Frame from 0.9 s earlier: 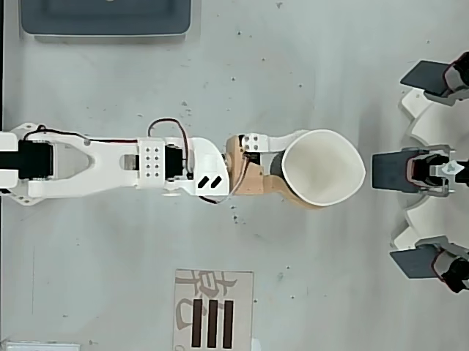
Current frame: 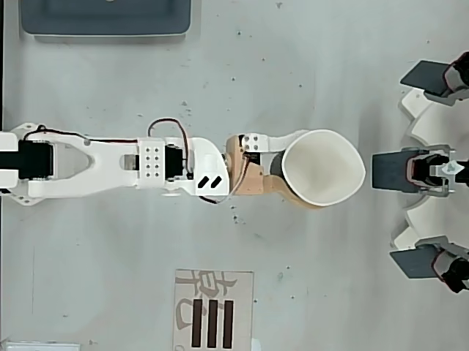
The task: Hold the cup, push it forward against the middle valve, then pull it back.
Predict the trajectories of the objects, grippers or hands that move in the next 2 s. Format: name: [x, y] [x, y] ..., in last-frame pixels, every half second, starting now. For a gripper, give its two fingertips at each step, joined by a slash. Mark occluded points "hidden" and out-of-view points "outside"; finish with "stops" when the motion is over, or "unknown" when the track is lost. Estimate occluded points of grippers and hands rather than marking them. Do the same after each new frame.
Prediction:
paper cup with white interior: [320, 167] [345, 168] [374, 167] [331, 165] [314, 165]
valve with dark gray paddle: [416, 171] [416, 171] [426, 170] [416, 171] [416, 171]
white and tan gripper: [323, 135]/[327, 204] [348, 136]/[352, 204] [379, 135]/[382, 203] [333, 133]/[336, 201] [317, 132]/[321, 203]

